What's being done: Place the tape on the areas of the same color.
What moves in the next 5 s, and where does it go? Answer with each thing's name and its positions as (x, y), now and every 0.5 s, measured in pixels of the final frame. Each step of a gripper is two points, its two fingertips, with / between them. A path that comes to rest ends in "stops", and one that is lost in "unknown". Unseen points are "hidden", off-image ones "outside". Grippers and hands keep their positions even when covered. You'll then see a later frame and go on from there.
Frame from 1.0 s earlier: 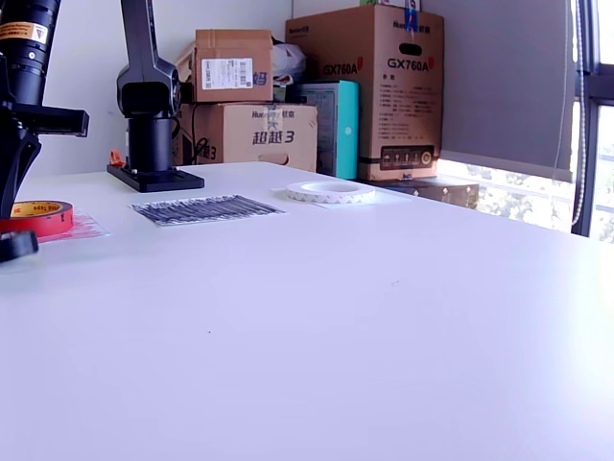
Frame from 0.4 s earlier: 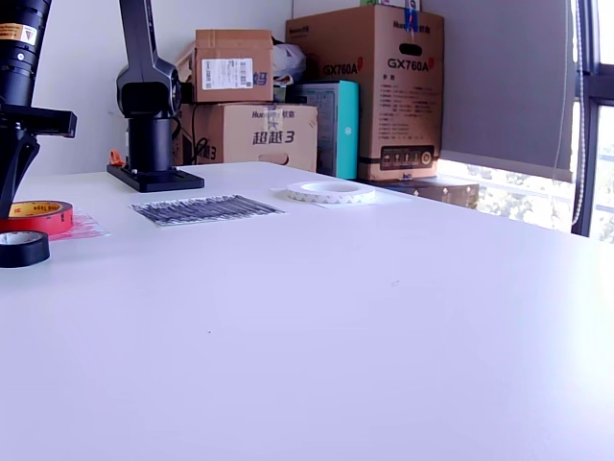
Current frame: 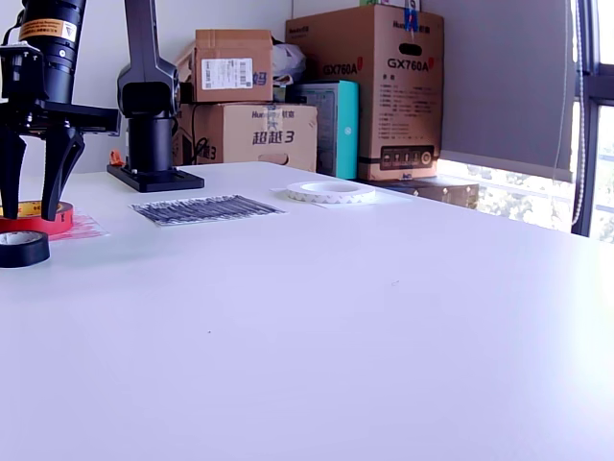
black tape roll: (18, 249) (14, 250) (14, 250) (10, 251) (2, 253) (50, 154) (237, 121) (227, 175) (190, 172) (173, 171) (171, 183)
black robot gripper: (11, 218)/(48, 221) (9, 245)/(45, 247) (9, 246)/(46, 248) (8, 250)/(39, 252) (6, 257)/(27, 259) (69, 162)/(88, 166) (256, 129)/(270, 129) (242, 180)/(254, 178) (203, 178)/(216, 175) (185, 178)/(200, 175) (181, 190)/(197, 187)

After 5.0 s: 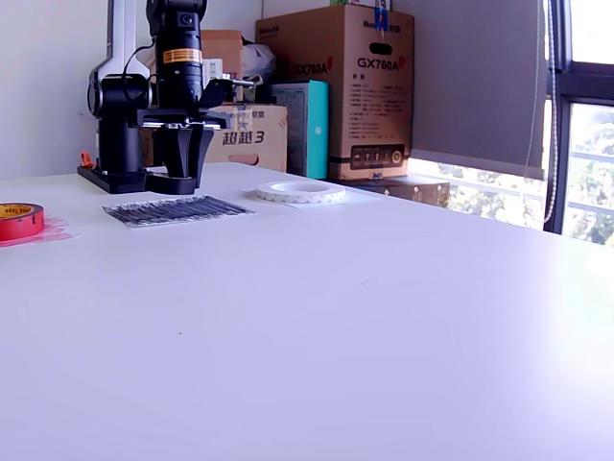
black tape roll: (171, 183) (174, 183) (176, 196) (178, 204) stops
black robot gripper: (181, 190)/(197, 187) (184, 190)/(200, 187) (181, 188)/(201, 185) (185, 148)/(209, 149) (201, 58)/(223, 66) (189, 47)/(197, 39) (181, 54)/(187, 47) (183, 59)/(189, 51) (181, 76)/(188, 68) stops

